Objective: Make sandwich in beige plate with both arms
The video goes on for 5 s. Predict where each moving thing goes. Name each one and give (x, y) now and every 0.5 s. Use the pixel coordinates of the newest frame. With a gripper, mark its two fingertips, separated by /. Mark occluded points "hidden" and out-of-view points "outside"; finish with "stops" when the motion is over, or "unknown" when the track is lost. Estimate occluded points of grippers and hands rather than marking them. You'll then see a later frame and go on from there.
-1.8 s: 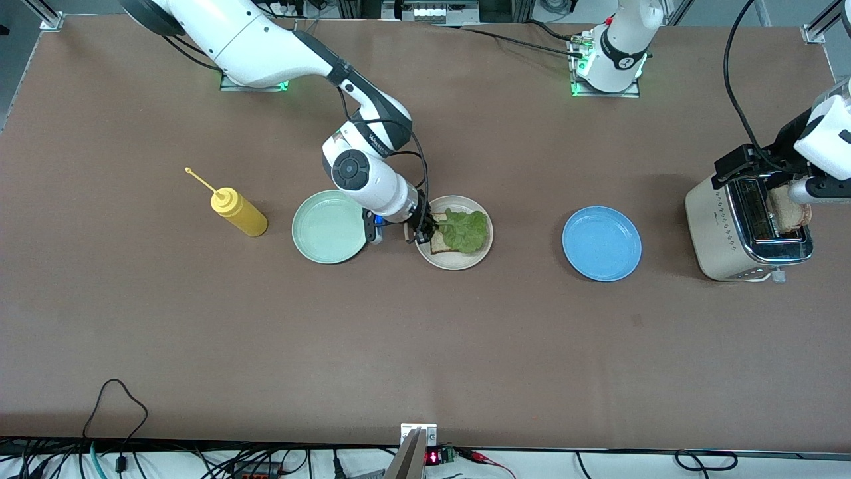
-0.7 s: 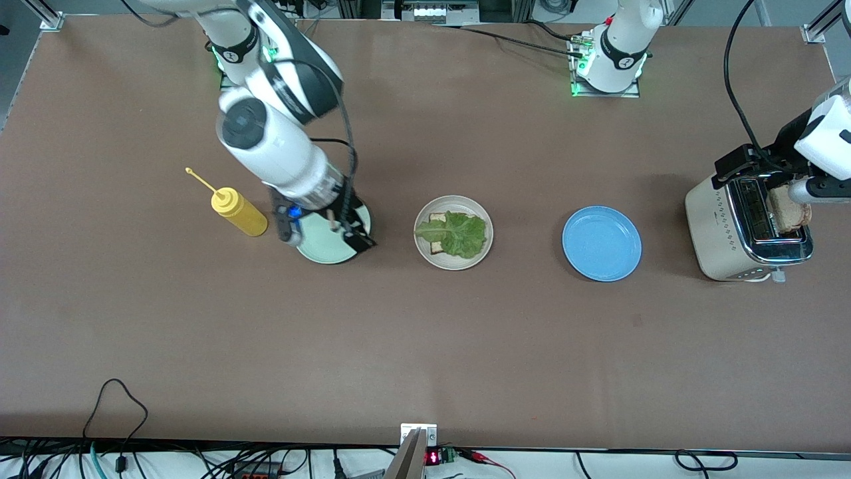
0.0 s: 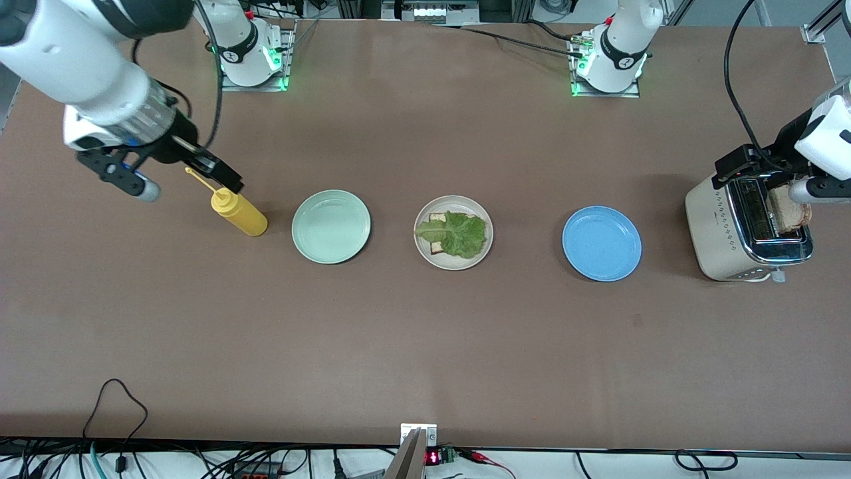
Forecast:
slice of toast: (787, 209) (787, 209) (787, 209) (787, 209) (787, 209) (787, 209) (787, 209) (787, 209) (787, 209) (791, 204) (799, 196)
robot's left gripper: (715, 185)/(766, 184) (715, 185)/(766, 184) (714, 185)/(766, 184) (714, 185)/(765, 184) (711, 185)/(763, 185) (746, 216)/(791, 210) (806, 237)/(847, 233) (793, 222)/(829, 221) (784, 216)/(817, 215) (784, 210)/(801, 210) (799, 212)/(803, 212)
robot's right gripper: (202, 167)/(238, 190) (90, 160)/(135, 169) (20, 140)/(68, 150) (57, 153)/(104, 162) (73, 160)/(125, 166) (69, 162)/(121, 168) (66, 161)/(119, 167) (72, 161)/(125, 166) (71, 158)/(124, 163) (54, 156)/(106, 164) (59, 158)/(111, 165)

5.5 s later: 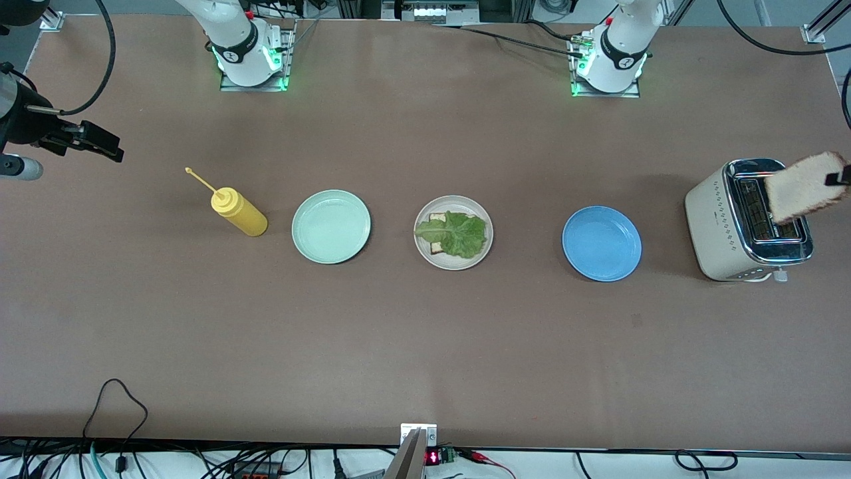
slice of toast: (806, 188) (663, 198) (520, 208) (456, 220) (448, 223) (446, 221) (446, 220) (449, 223) (453, 226) (456, 228) (459, 230)
robot's left gripper: (825, 180)/(829, 181) (690, 185)/(694, 188) (527, 203)/(531, 204) (462, 214)/(466, 214) (457, 219)/(460, 219) (453, 216)/(456, 216) (454, 217)/(456, 217) (460, 221)/(463, 221) (472, 229)/(475, 229) (469, 232)/(486, 236) (486, 234)/(512, 244)

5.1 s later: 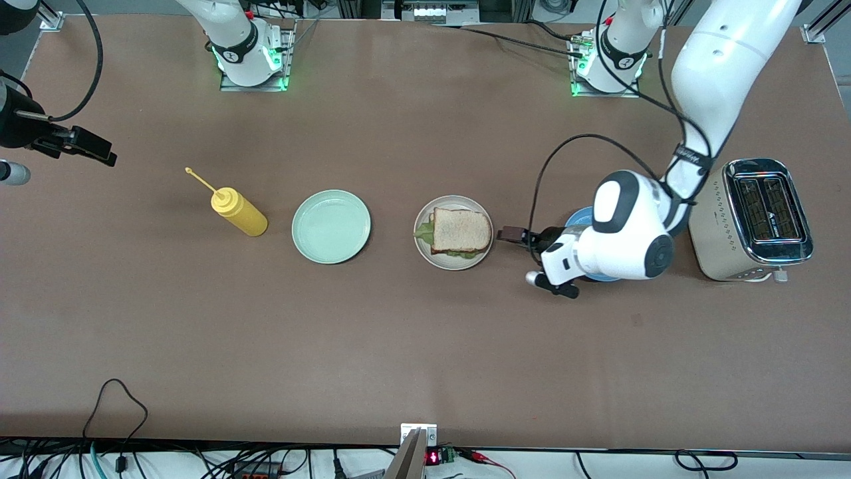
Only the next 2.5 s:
robot's left gripper: (499, 235)/(526, 246) (568, 244)/(601, 258) (621, 248)/(663, 263) (712, 234)/(768, 241) (733, 191)/(789, 191) (719, 176)/(772, 176)

